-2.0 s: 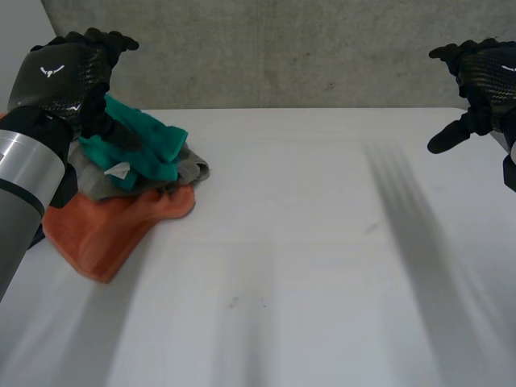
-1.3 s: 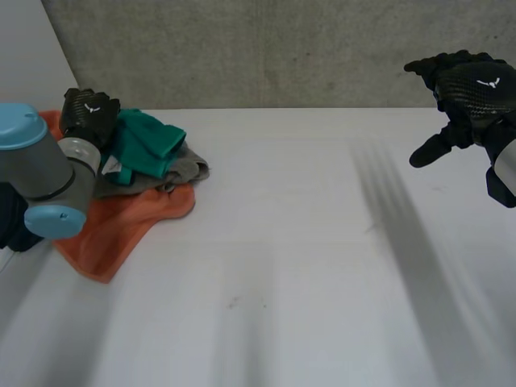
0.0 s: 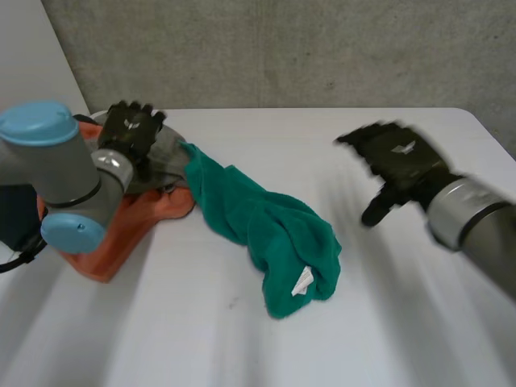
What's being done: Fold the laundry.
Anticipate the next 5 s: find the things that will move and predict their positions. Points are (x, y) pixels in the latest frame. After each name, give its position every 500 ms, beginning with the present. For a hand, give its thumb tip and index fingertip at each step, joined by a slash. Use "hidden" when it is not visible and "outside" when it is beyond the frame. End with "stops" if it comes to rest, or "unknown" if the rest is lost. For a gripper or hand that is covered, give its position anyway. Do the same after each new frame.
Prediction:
green towel: (266, 227) (264, 230) (263, 231) (263, 232) (264, 233) (267, 233) (271, 230) (302, 200) (316, 212) (315, 264) (304, 269)
grey towel: (129, 152) (125, 151) (91, 144) (79, 145) (71, 156) (68, 176) (61, 202) stops
orange towel: (85, 198) (86, 192) (91, 188) (79, 173) (74, 172) (76, 184) (85, 192) stops
left robot hand: (146, 177)/(164, 115) (143, 177)/(147, 148) (88, 127)/(81, 86) (83, 145)/(82, 115) (112, 174)/(123, 139) (173, 213)/(200, 160) (220, 238)/(255, 183) (231, 228)/(253, 186) (249, 238)/(266, 188) (271, 267)/(293, 190) (214, 280)/(242, 204)
right robot hand: (365, 223)/(336, 140) (300, 268)/(266, 200) (308, 269)/(273, 200) (312, 274)/(277, 205) (320, 270)/(286, 200) (333, 260)/(300, 187) (307, 253)/(294, 202) (337, 183)/(322, 139) (365, 171)/(346, 124) (390, 214)/(367, 152) (419, 277)/(373, 215)

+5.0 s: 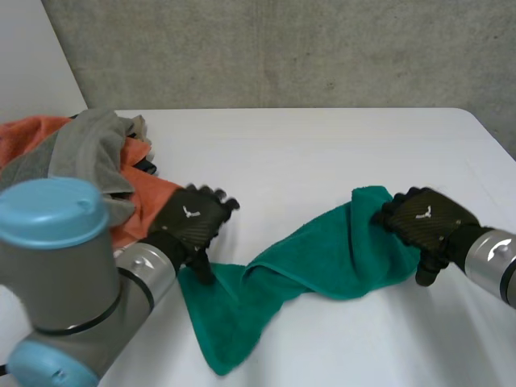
green towel: (303, 269) (300, 269) (310, 259) (318, 174) (315, 52) (319, 196) (326, 197) (337, 187) (329, 160) (322, 134) (326, 175)
left robot hand: (209, 281)/(237, 205) (213, 280)/(229, 248) (207, 242)/(223, 211) (192, 155)/(206, 124) (189, 67)/(198, 41) (208, 220)/(222, 185) (195, 206)/(209, 169) (171, 168)/(187, 128) (178, 162)/(192, 125) (185, 156)/(198, 122) (197, 195)/(209, 166)
right robot hand: (422, 282)/(373, 220) (395, 279)/(363, 241) (435, 227)/(406, 198) (474, 156)/(446, 128) (466, 83)/(451, 54) (417, 241)/(401, 209) (453, 246)/(440, 213) (493, 195)/(481, 182) (478, 172)/(465, 158) (464, 149)/(450, 135) (444, 185)/(429, 166)

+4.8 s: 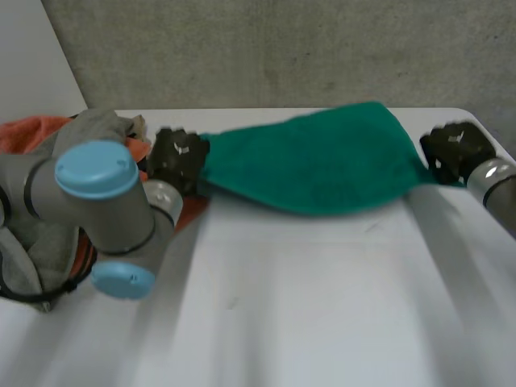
green towel: (322, 161) (332, 195) (340, 221) (337, 211) (337, 206) (340, 205) (362, 210) (330, 218) (322, 219) stops
left robot hand: (192, 191)/(205, 161) (204, 201)/(215, 174) (214, 203)/(222, 176) (214, 172)/(222, 139) (209, 193)/(222, 142) (200, 219)/(219, 154) (181, 217)/(200, 140) (207, 205)/(228, 126) (246, 220)/(270, 145) (216, 225)/(238, 143) (218, 228)/(238, 142)
right robot hand: (443, 180)/(430, 163) (446, 192)/(428, 171) (445, 197)/(425, 170) (432, 175)/(415, 133) (461, 208)/(438, 159) (500, 221)/(484, 189) (429, 175)/(405, 142) (337, 218)/(292, 166) (406, 238)/(376, 198) (391, 230)/(370, 177) (401, 248)/(386, 211)

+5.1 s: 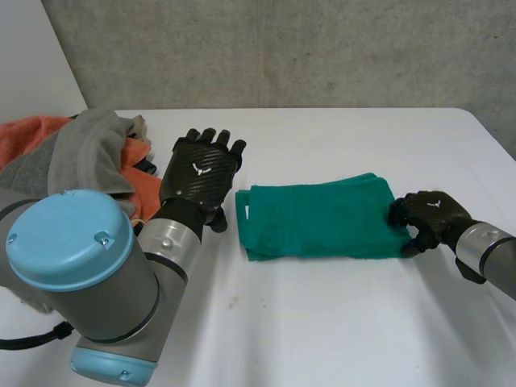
green towel: (322, 219) (315, 223) (307, 226) (307, 226) (306, 230) (305, 231) (307, 227) (402, 182) (470, 156) (478, 161) (482, 164)
left robot hand: (221, 229)/(241, 143) (226, 210)/(244, 123) (231, 190)/(248, 102) (288, 241)/(308, 177) (281, 246)/(298, 208) (272, 243)/(307, 163) (266, 243)/(300, 160) (292, 220)/(333, 127) (287, 191)/(325, 93) (246, 167)/(272, 72) (165, 160)/(182, 89)
right robot hand: (406, 252)/(392, 221) (362, 237)/(340, 187) (318, 221)/(289, 154) (338, 235)/(317, 177) (341, 249)/(314, 195) (360, 259)/(355, 196) (343, 248)/(336, 207) (417, 195)/(421, 166) (480, 159)/(487, 119) (495, 153)/(494, 91) (463, 194)/(443, 121)

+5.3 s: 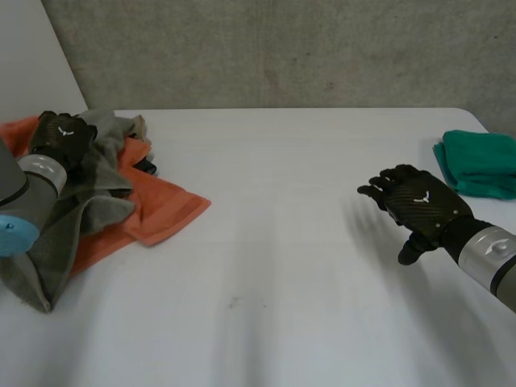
grey towel: (63, 202) (109, 173) (232, 271) (250, 290) (271, 267) (298, 238) (297, 157) (296, 185) (293, 202) (289, 204) (316, 207)
left robot hand: (81, 171)/(94, 133) (177, 65)/(187, 24) (280, 174)/(304, 93) (191, 249)/(211, 168) (151, 236)/(169, 176) (131, 202)/(148, 165) (169, 71)/(177, 36) (182, 186)/(201, 132) (188, 240)/(205, 185) (177, 226)/(184, 192) (150, 209)/(160, 182)
right robot hand: (402, 260)/(360, 190) (437, 206)/(407, 127) (426, 210)/(399, 133) (358, 252)/(321, 182) (389, 226)/(351, 173) (447, 182)/(411, 148) (447, 90)/(431, 56) (439, 174)/(421, 140) (431, 227)/(412, 193) (434, 226)/(415, 192) (445, 216)/(426, 182)

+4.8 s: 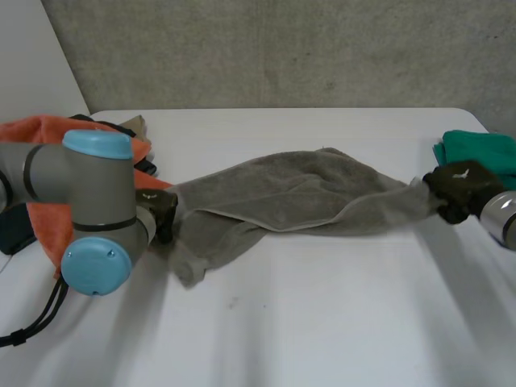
grey towel: (290, 205) (342, 214) (339, 234) (343, 232) (345, 230) (345, 211) (337, 123) (331, 62) (331, 110) (331, 158) (331, 187)
left robot hand: (166, 239)/(174, 211) (150, 191)/(162, 160) (216, 235)/(228, 190) (208, 225)/(216, 193) (205, 223)/(214, 193) (203, 222)/(211, 192) outside outside outside outside (165, 210)/(179, 177)
right robot hand: (445, 216)/(426, 182) outside (485, 224)/(461, 192) (493, 219)/(467, 187) (498, 216)/(473, 184) (502, 214)/(478, 182) outside outside outside outside (485, 214)/(462, 185)

